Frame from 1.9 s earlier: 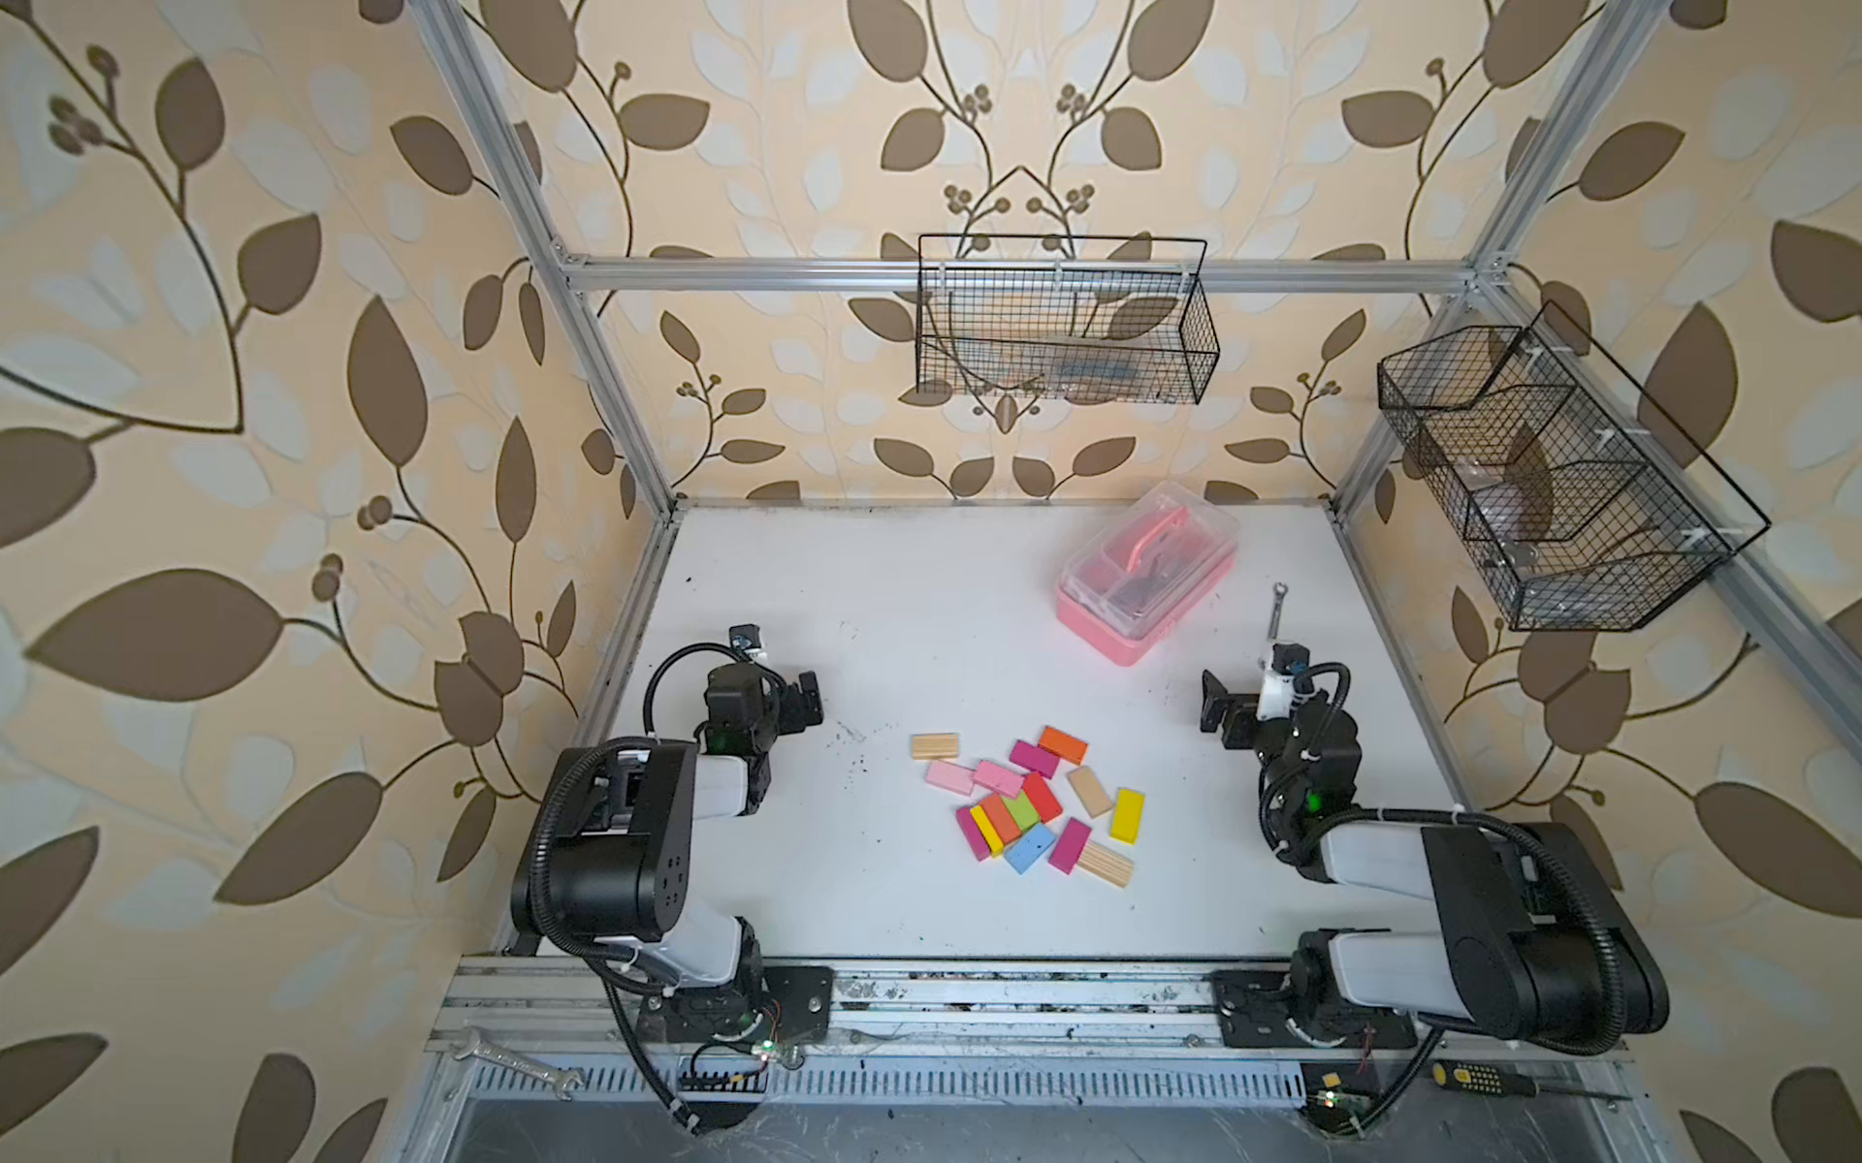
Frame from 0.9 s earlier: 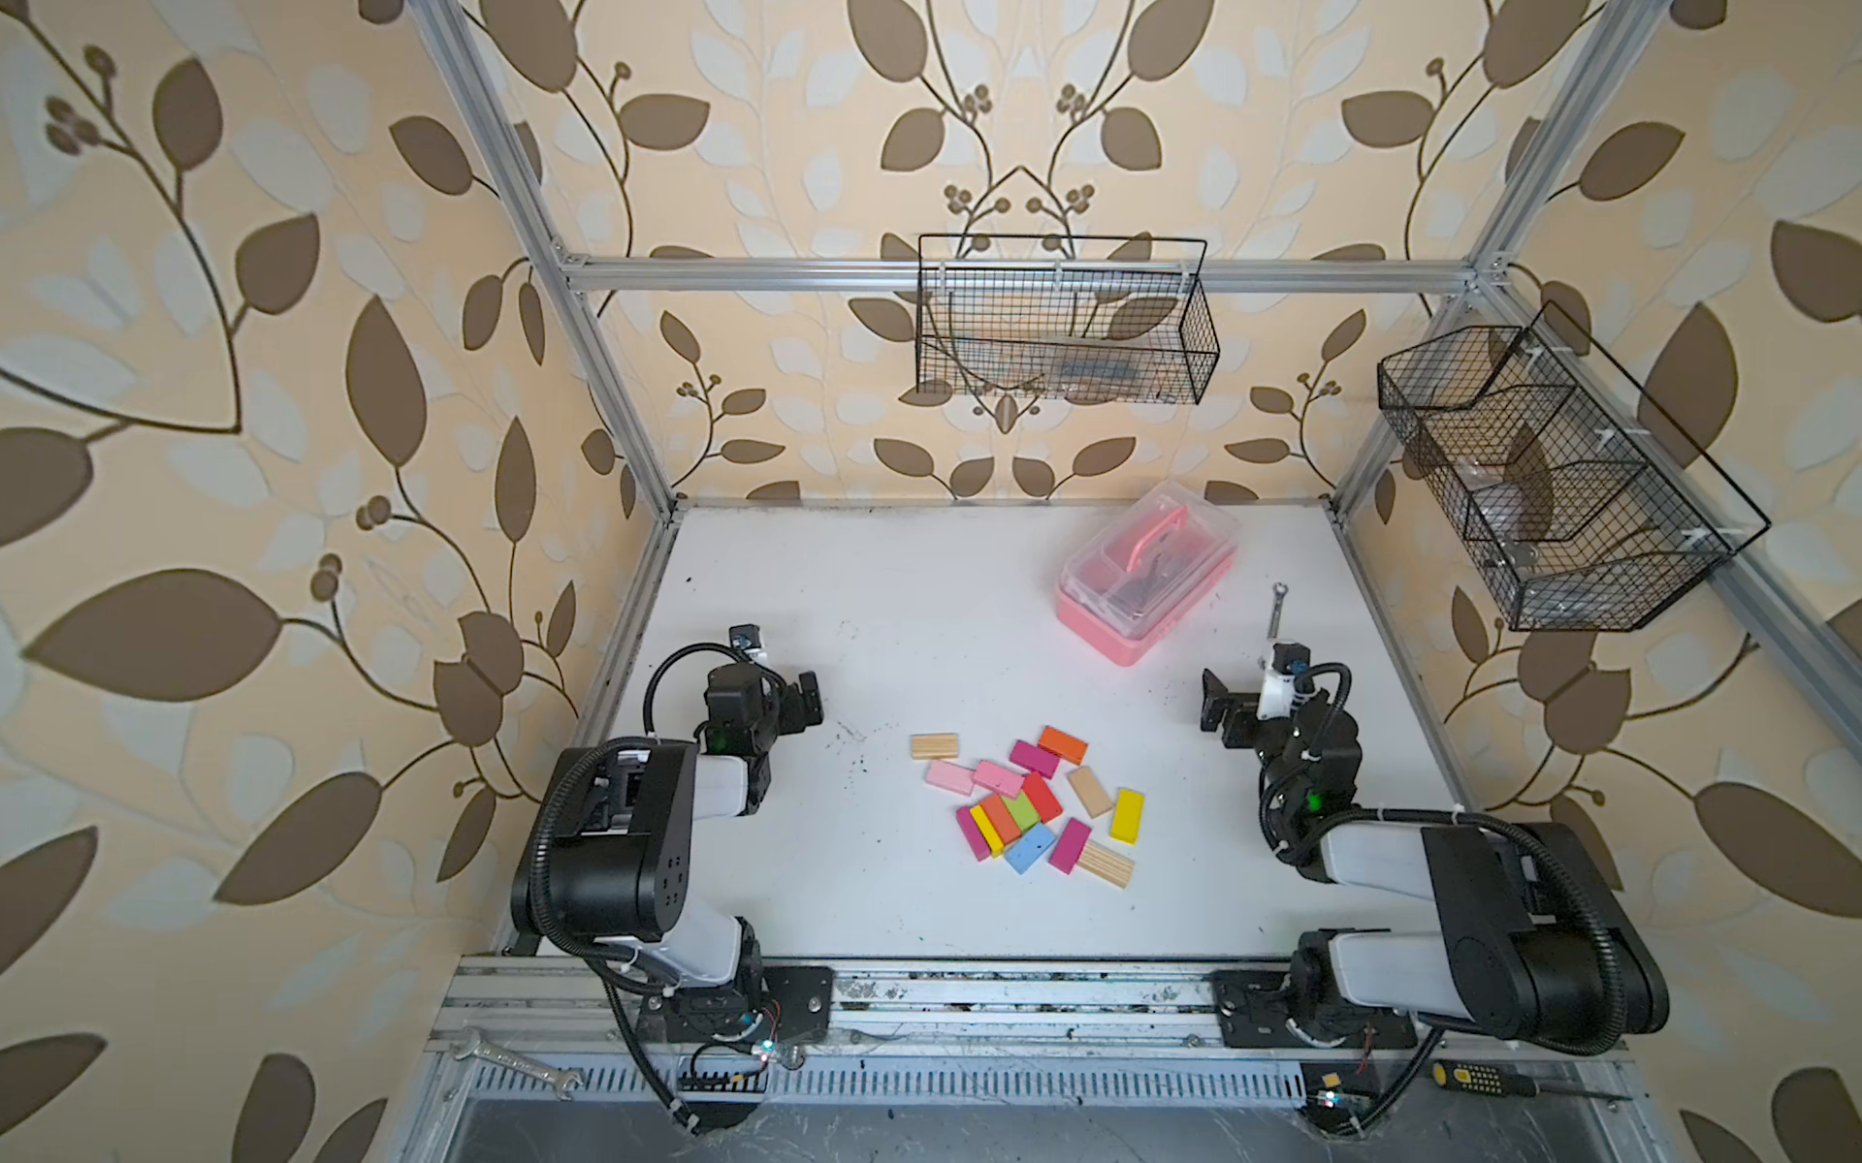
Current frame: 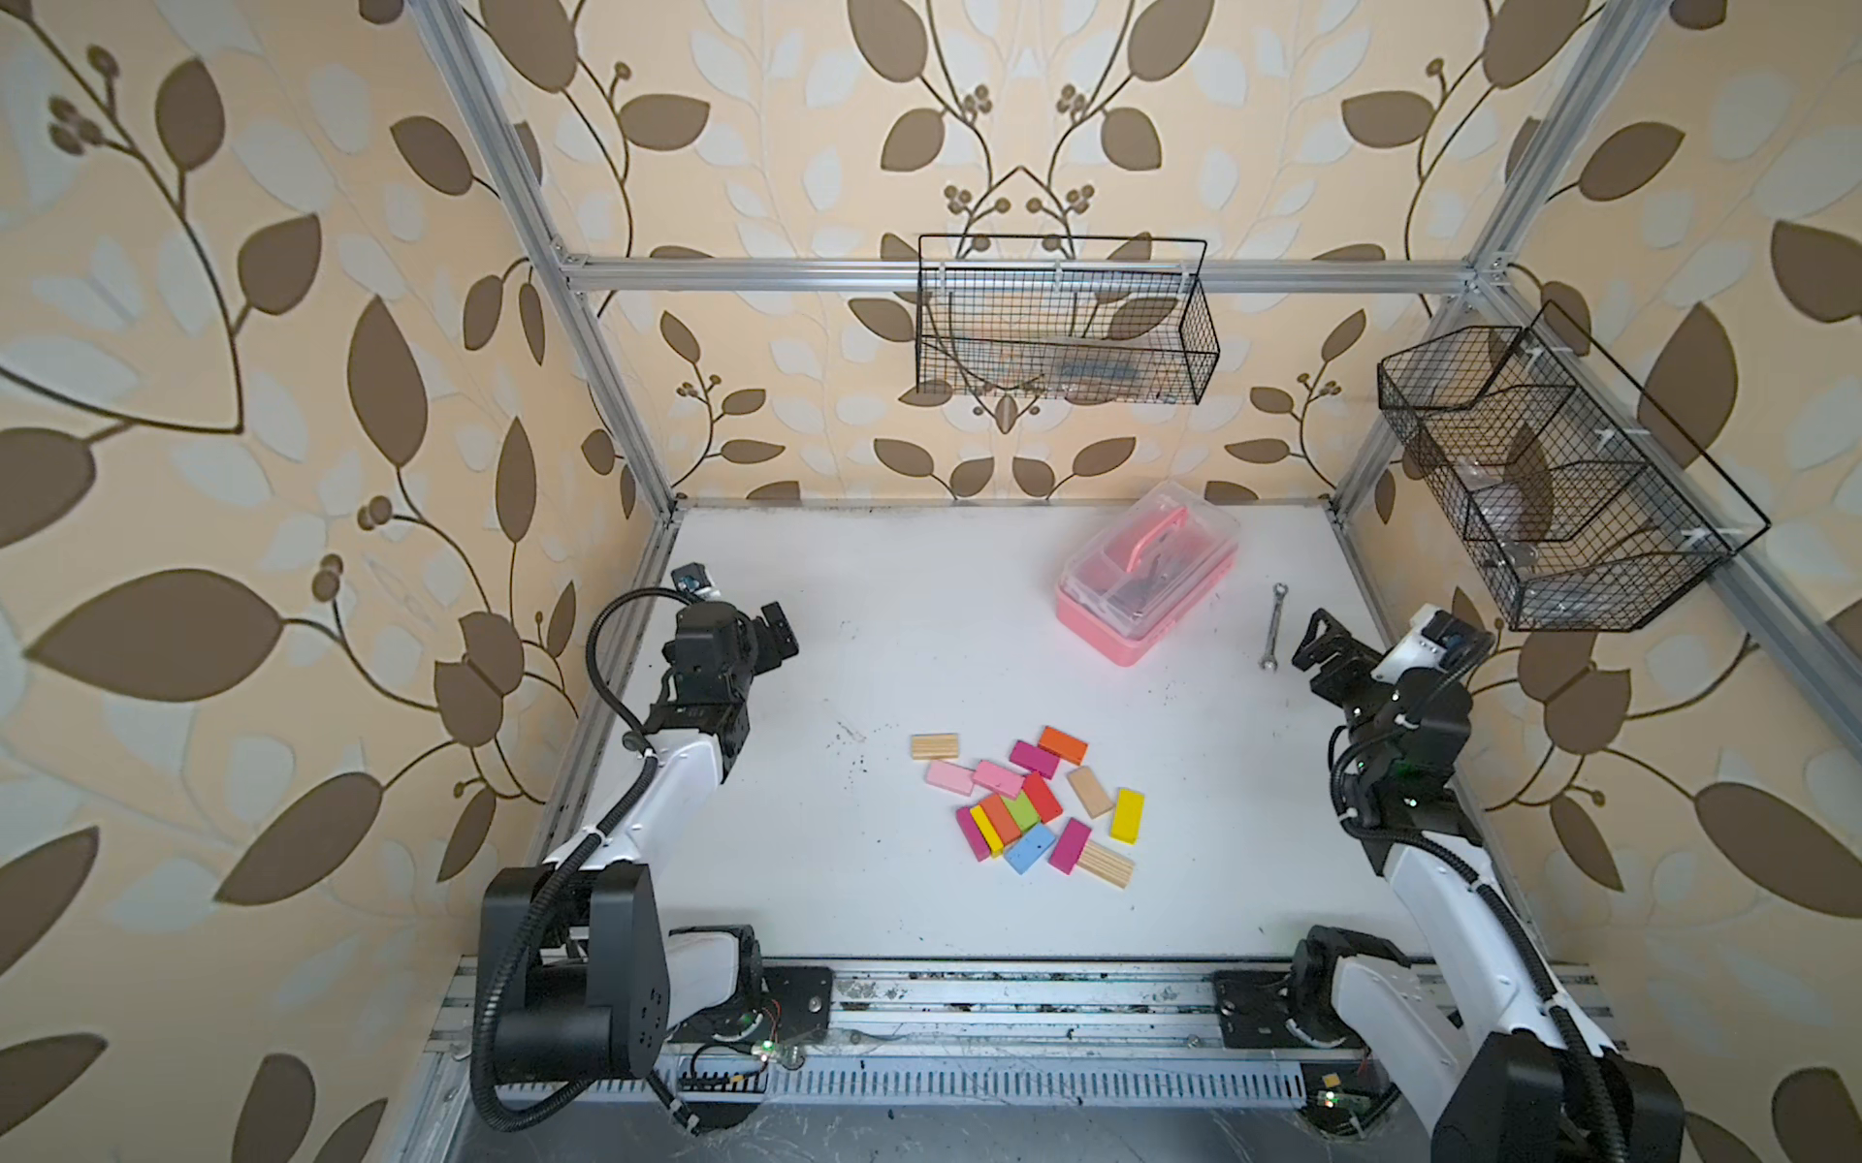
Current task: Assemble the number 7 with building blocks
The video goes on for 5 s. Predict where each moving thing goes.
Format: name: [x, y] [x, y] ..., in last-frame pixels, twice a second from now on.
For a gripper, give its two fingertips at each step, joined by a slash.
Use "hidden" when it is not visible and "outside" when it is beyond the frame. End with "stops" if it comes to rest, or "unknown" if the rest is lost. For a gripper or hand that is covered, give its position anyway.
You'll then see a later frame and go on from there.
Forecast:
natural wood block: [934, 744] [934, 744] [934, 744] [934, 744] [934, 744] [934, 744] [934, 744] [935, 744] [936, 744] [927, 716] [901, 691]
robot's left gripper: [704, 637]/[774, 612] [783, 642]/[848, 616] [846, 724]/[917, 713] [883, 732]/[954, 736] [896, 737]/[966, 741] [901, 743]/[966, 745] [908, 741]/[962, 742] [911, 743]/[965, 743] [917, 743]/[964, 744] [911, 717]/[957, 720] [876, 680]/[920, 680]
robot's right gripper: [1316, 613]/[1383, 650] [1168, 632]/[1227, 647] [1106, 697]/[1167, 702] [1106, 707]/[1167, 712] [1102, 711]/[1162, 716] [1111, 713]/[1170, 720] stops

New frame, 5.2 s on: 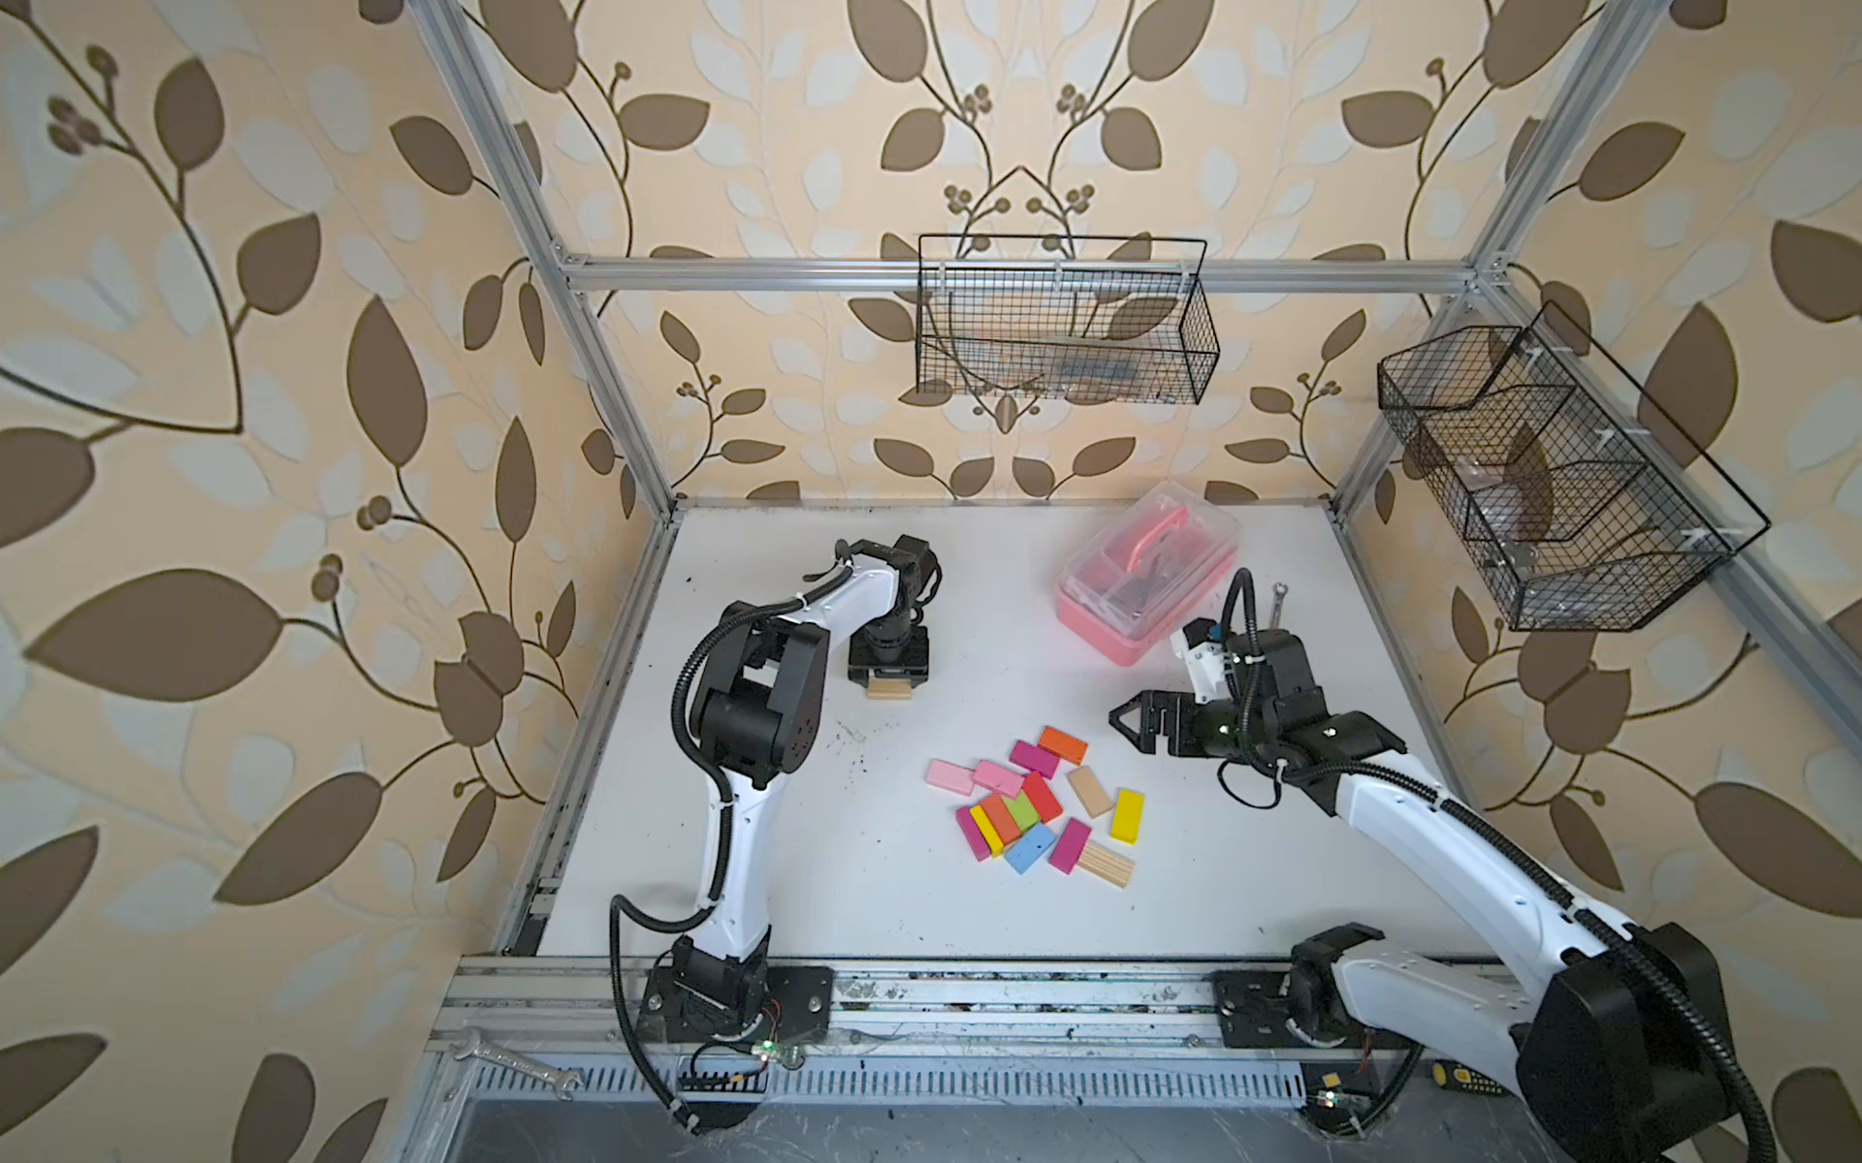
robot's left gripper: [872, 684]/[915, 685] [870, 679]/[919, 680] [868, 679]/[922, 679] [871, 680]/[914, 681] [844, 670]/[888, 670] [834, 670]/[893, 670] [830, 665]/[899, 655] [806, 715]/[878, 697] [778, 718]/[851, 702] stops
robot's right gripper: [1111, 718]/[1168, 721] [1097, 723]/[1155, 725] [1092, 722]/[1150, 724] [1090, 723]/[1148, 725] [1086, 724]/[1145, 725] [1078, 719]/[1137, 718] [1036, 716]/[1092, 699] [971, 784]/[1016, 741] [984, 792]/[1015, 755] [990, 798]/[1014, 768] [998, 789]/[1010, 773]

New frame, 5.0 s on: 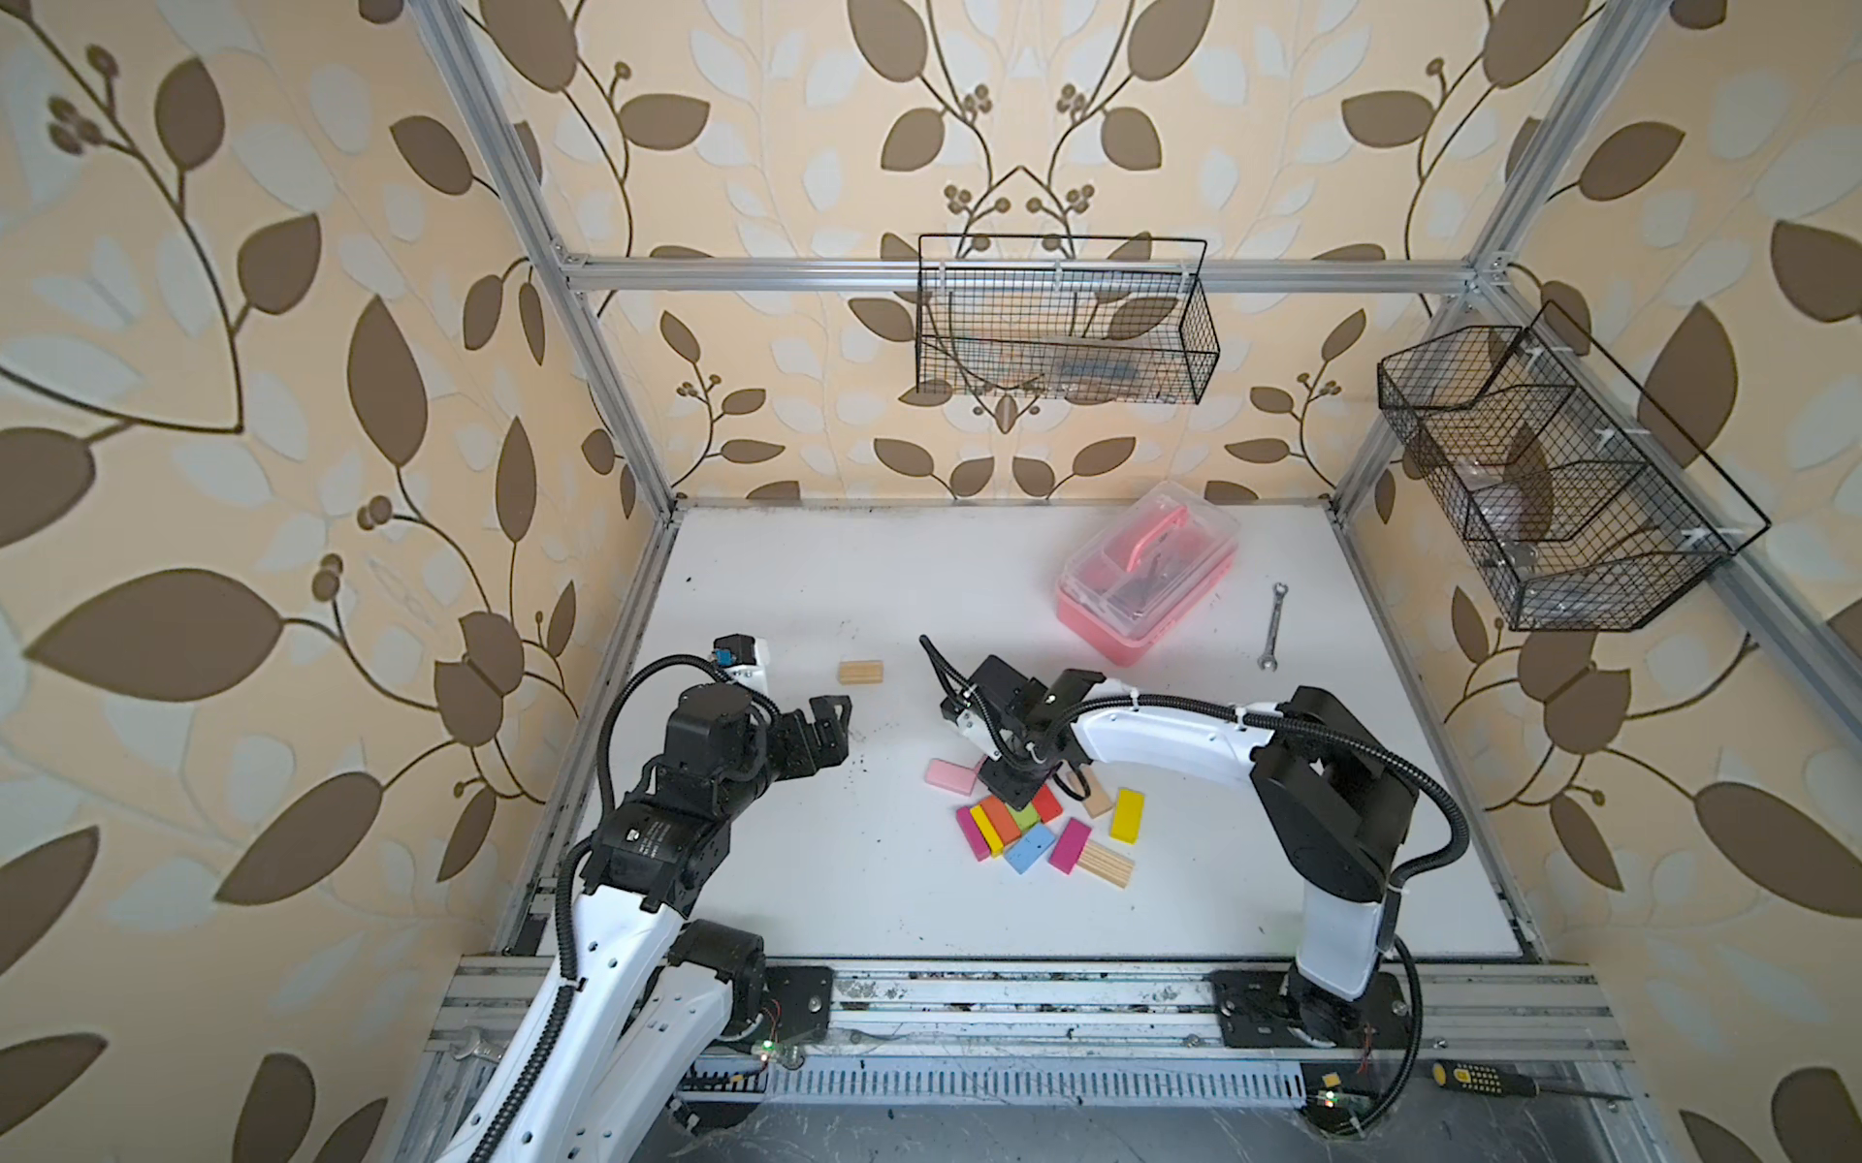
pink block: [998, 776] [989, 739] [952, 703] [919, 672] stops
robot's left gripper: [774, 716]/[847, 702] [774, 716]/[847, 703] [758, 726]/[834, 708] [752, 730]/[828, 710] [754, 732]/[830, 712] [755, 733]/[830, 713] [739, 728]/[816, 706] stops
robot's right gripper: [998, 789]/[1010, 773] [987, 750]/[1000, 735] [954, 701]/[960, 681] [927, 680]/[930, 662] [922, 677]/[924, 659] [914, 678]/[915, 660] [909, 673]/[910, 655] [908, 674]/[910, 656] [910, 677]/[911, 659] [911, 684]/[912, 663] [912, 691]/[918, 649]

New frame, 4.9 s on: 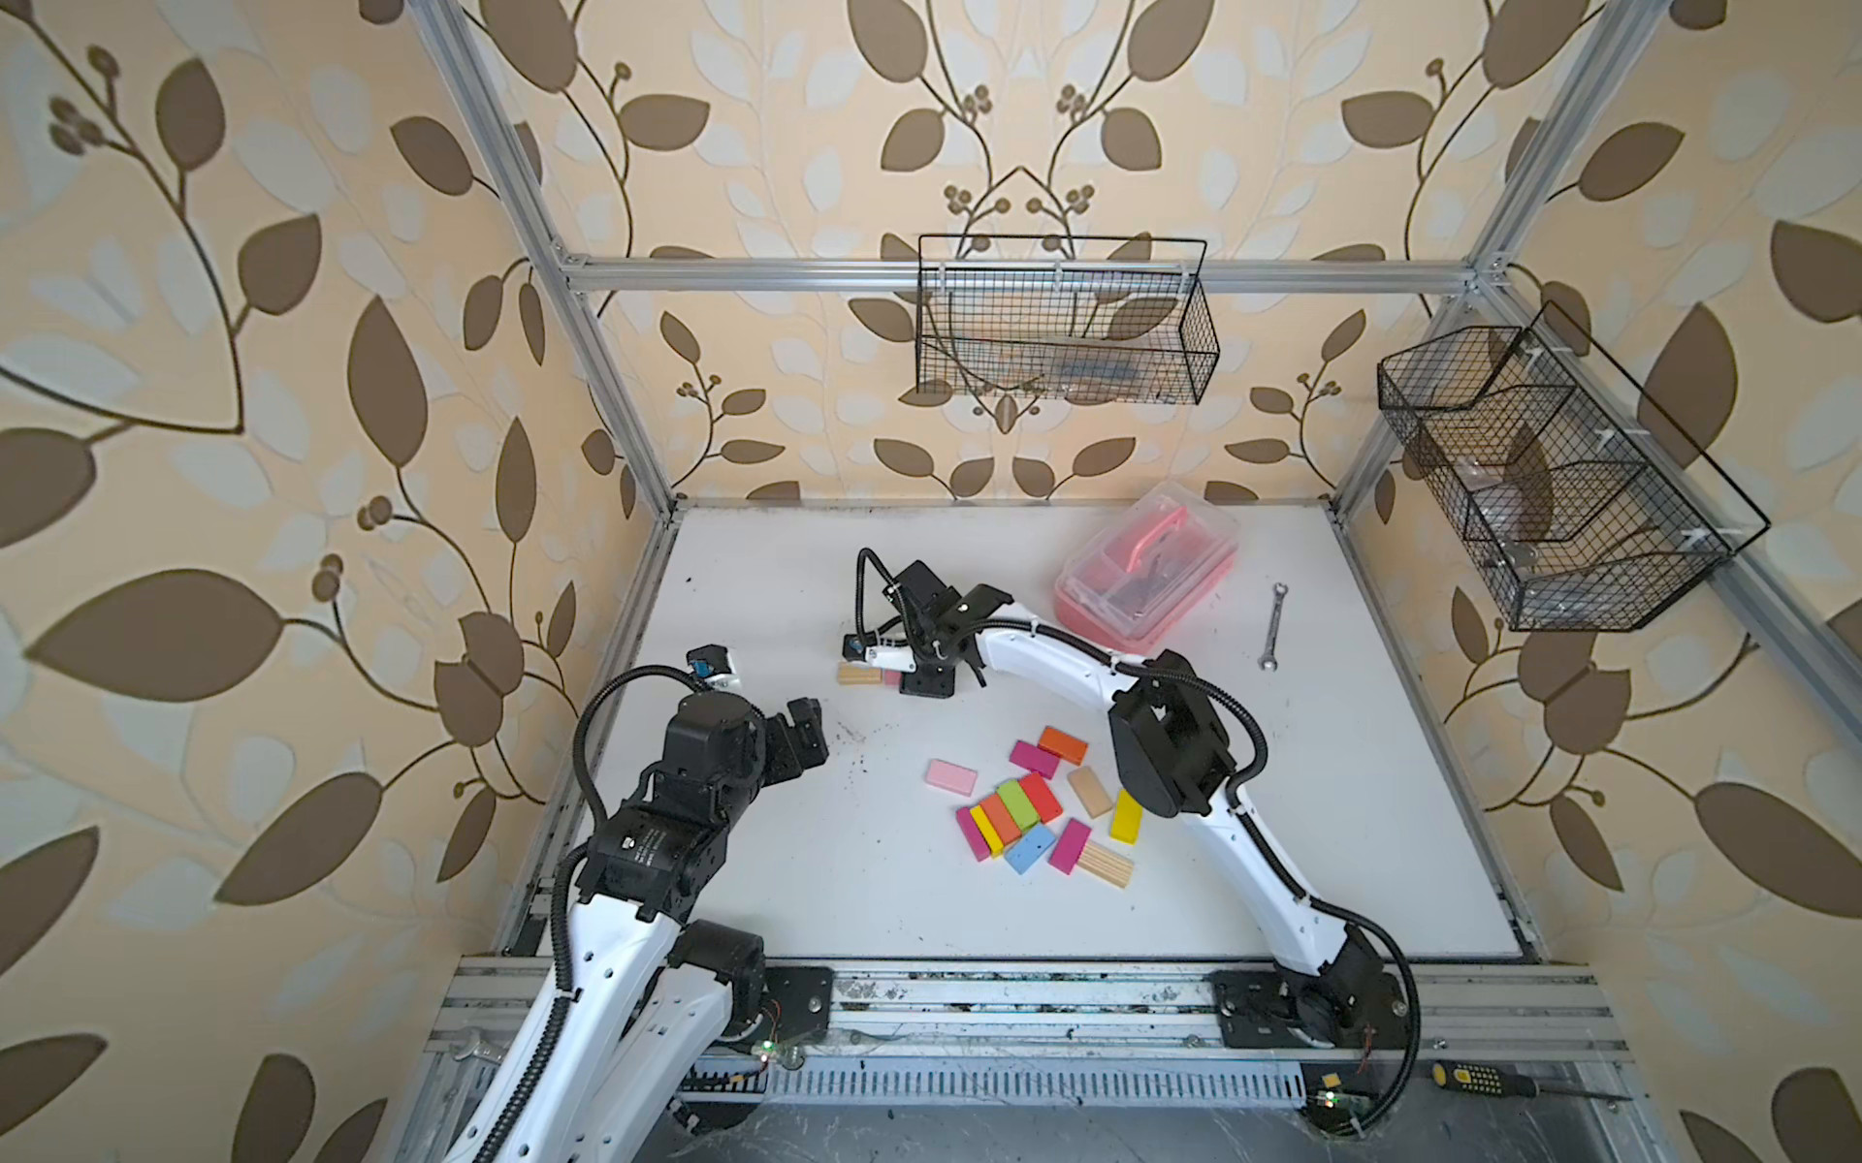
robot's left gripper: [739, 729]/[816, 706] [740, 736]/[817, 712] [775, 712]/[846, 688] [770, 732]/[812, 681] [777, 742]/[816, 690] [777, 744]/[816, 692] [777, 744]/[816, 692] [777, 744]/[816, 692] [801, 734]/[844, 693] [857, 732]/[919, 741] [914, 743]/[939, 812]
robot's right gripper: [910, 688]/[913, 654] [933, 618]/[979, 576] [934, 590]/[976, 603] [914, 641]/[961, 661] [898, 660]/[946, 682] [887, 652]/[933, 675] [879, 648]/[924, 672] [878, 647]/[924, 671] [938, 591]/[983, 608] [1054, 612]/[1103, 605] [1136, 654]/[1174, 650]

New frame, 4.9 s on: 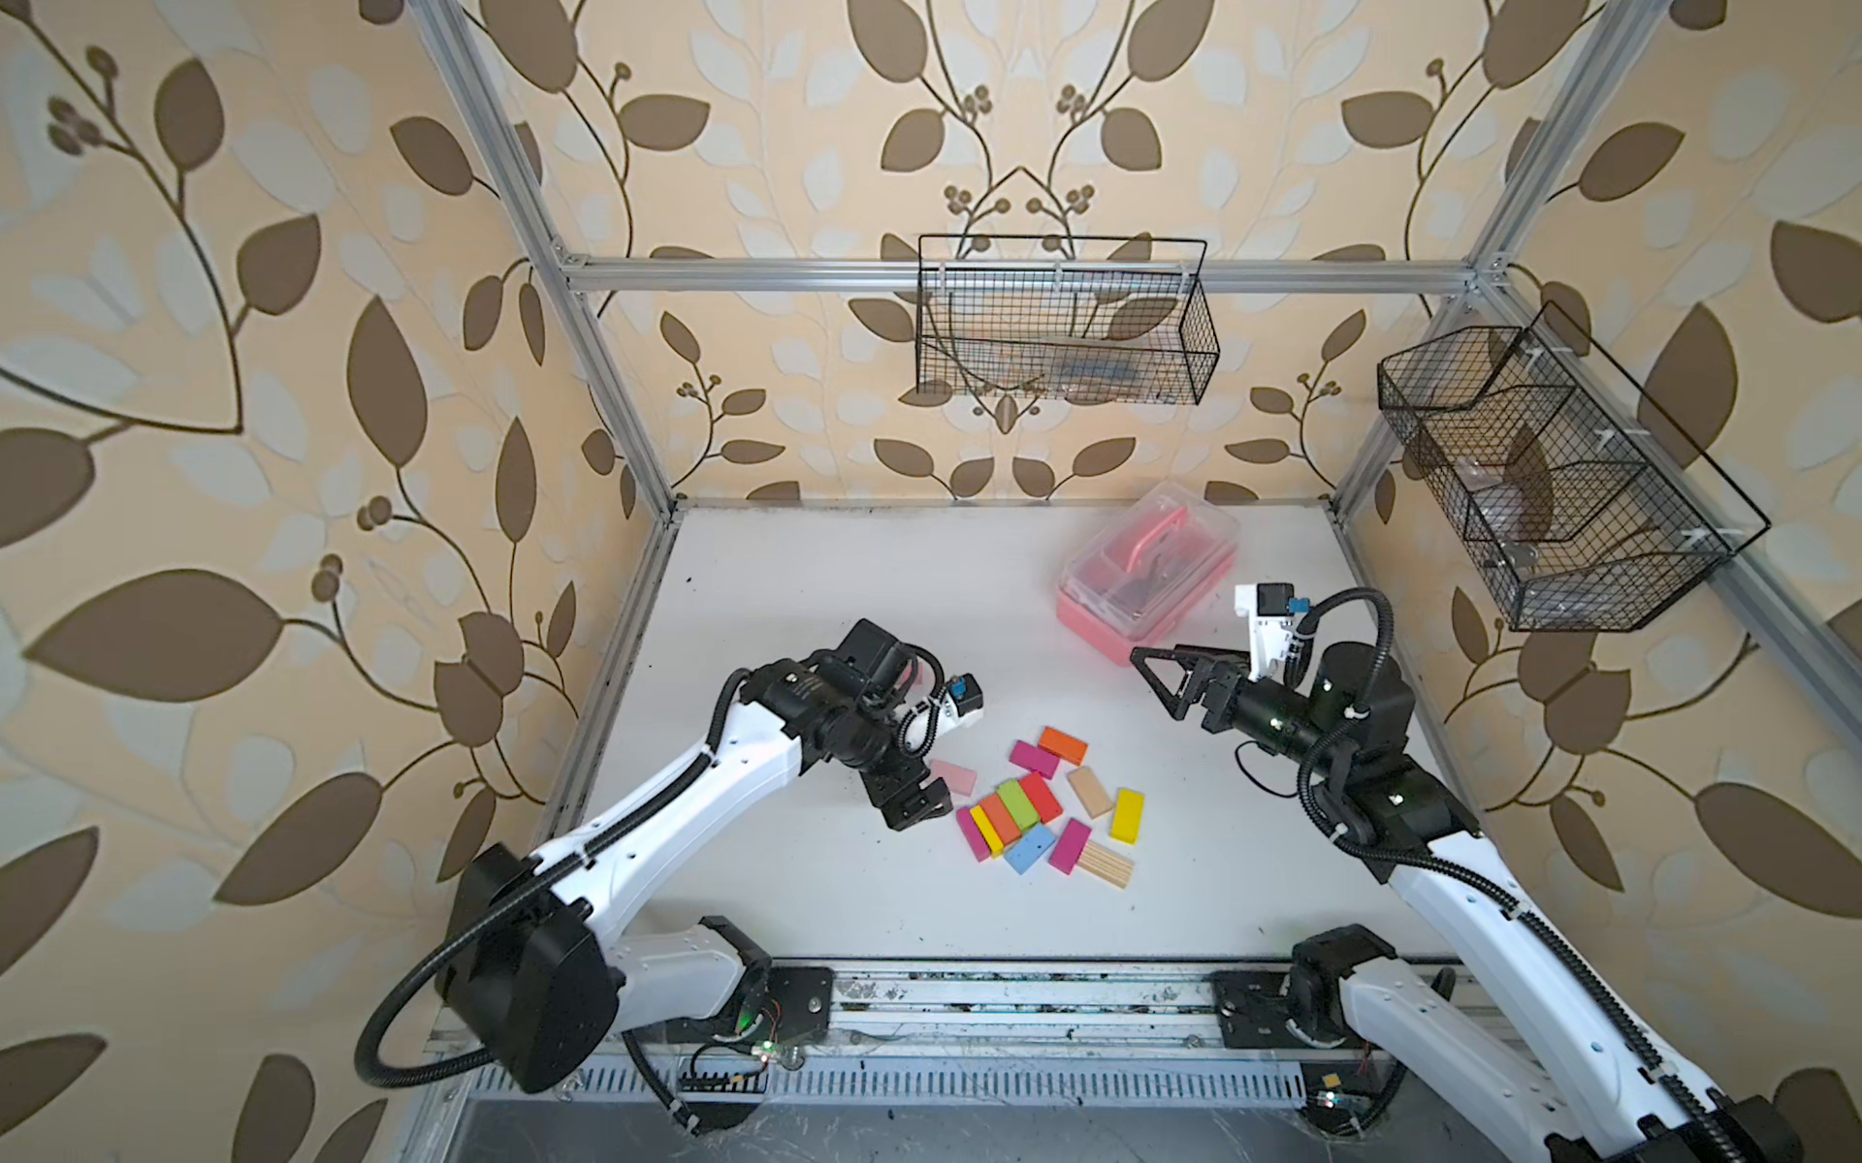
light pink block: [949, 776] [949, 776] [949, 776] [949, 776] [953, 774] hidden hidden hidden hidden hidden [911, 709]
robot's left gripper: [913, 741]/[946, 808] [923, 742]/[927, 805] [937, 743]/[936, 790] [941, 752]/[939, 791] [944, 767]/[945, 788] [939, 726]/[950, 746] [904, 726]/[927, 728] [902, 744]/[923, 742] [903, 727]/[924, 724] [892, 725]/[934, 723] [837, 670]/[902, 657]
robot's right gripper: [1134, 653]/[1172, 651] [1145, 661]/[1185, 652] [1148, 657]/[1189, 650] [1153, 652]/[1195, 647] [1157, 648]/[1197, 644] [1149, 650]/[1186, 648] [1105, 660]/[1141, 654] [1091, 672]/[1130, 665] [1082, 674]/[1122, 669] [1078, 671]/[1120, 667] [1026, 686]/[1074, 674]

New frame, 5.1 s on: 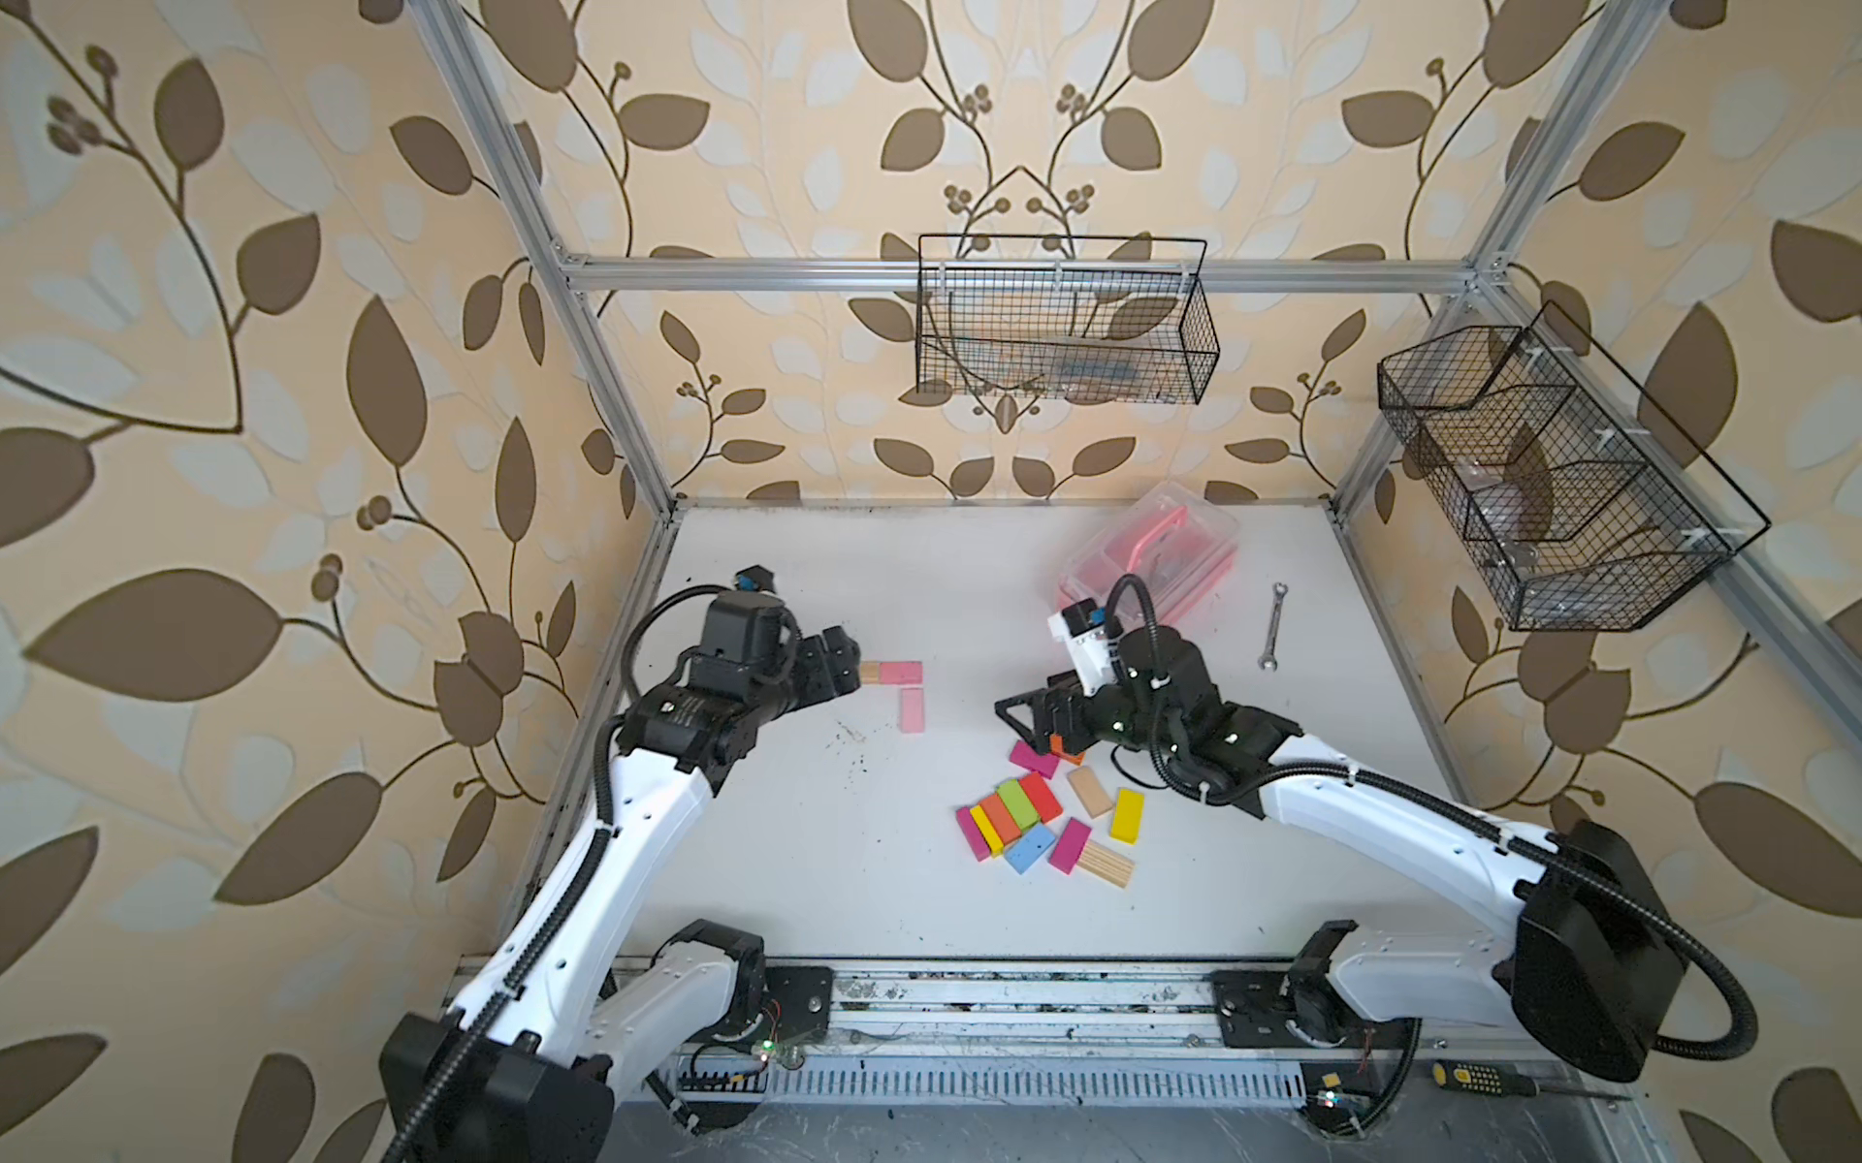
robot's left gripper: [794, 671]/[860, 651] [745, 718]/[804, 682] [757, 723]/[813, 688] stops
robot's right gripper: [998, 706]/[1048, 684] [922, 743]/[969, 696] [913, 750]/[962, 709] [915, 733]/[966, 699] [912, 727]/[962, 696] [916, 723]/[964, 694] [916, 722]/[965, 693] [914, 720]/[965, 694] [937, 681]/[982, 692] [900, 702]/[940, 720] [890, 697]/[927, 717]

